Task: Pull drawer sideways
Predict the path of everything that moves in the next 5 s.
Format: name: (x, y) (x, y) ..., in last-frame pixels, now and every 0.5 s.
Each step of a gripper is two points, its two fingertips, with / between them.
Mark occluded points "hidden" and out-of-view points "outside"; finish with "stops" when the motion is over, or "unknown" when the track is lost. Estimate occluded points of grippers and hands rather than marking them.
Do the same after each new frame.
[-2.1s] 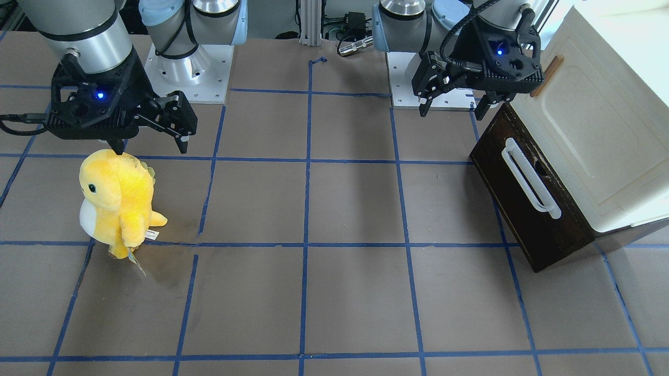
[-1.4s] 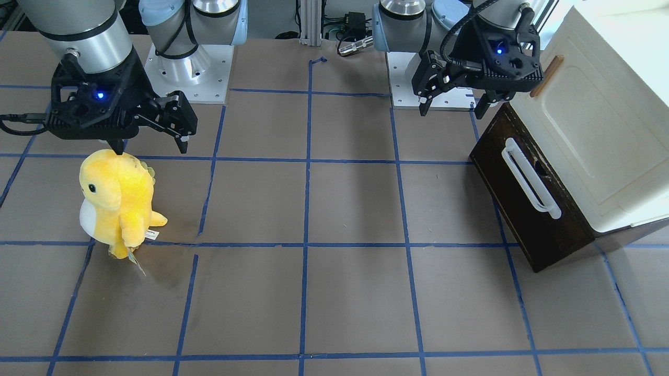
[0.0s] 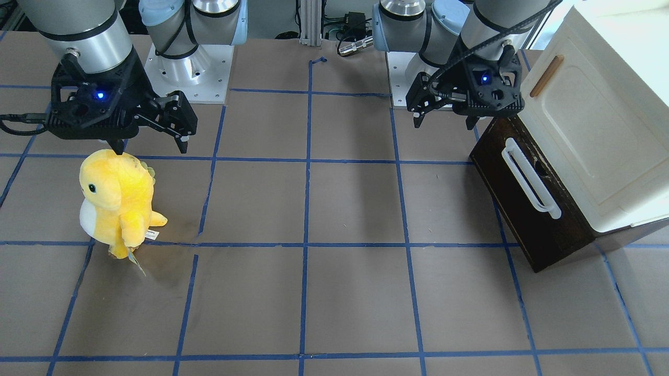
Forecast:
robot's left gripper: (466, 126)/(418, 125) (470, 148)/(426, 153) (478, 153)/(439, 167) (493, 159)/(457, 178) (508, 161)/(472, 177) (522, 160)/(487, 175) (524, 161)/(490, 174) (526, 164)/(492, 175) (526, 165)/(497, 176) (531, 167)/(506, 177) (530, 169)/(511, 176)

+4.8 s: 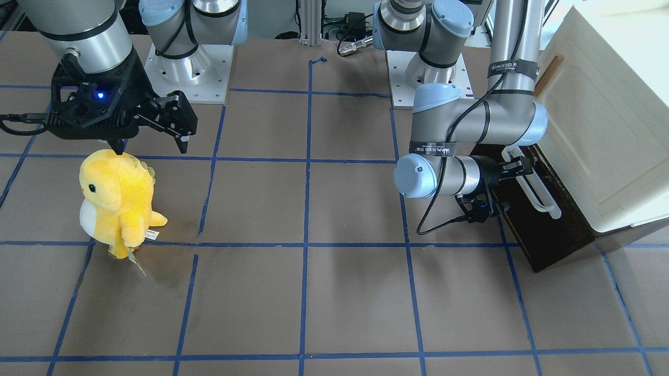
robot's left gripper: (532, 168)/(509, 177) (529, 170)/(511, 176) (535, 170)/(517, 176) (529, 172)/(521, 175) (528, 172)/(519, 175) (518, 174)/(510, 177) (506, 176)/(498, 178) (497, 176)/(490, 179) (498, 175)/(486, 180) (501, 166)/(465, 177) (491, 137)/(445, 145)

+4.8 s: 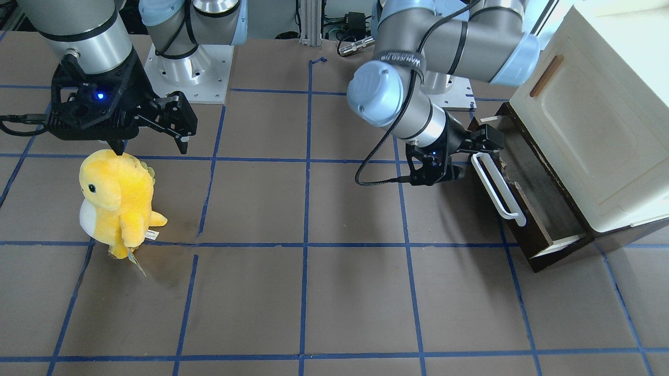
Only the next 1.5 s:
robot's left gripper: (496, 154)/(453, 162) (486, 108)/(435, 116) (476, 98)/(426, 100) (483, 107)/(433, 106)

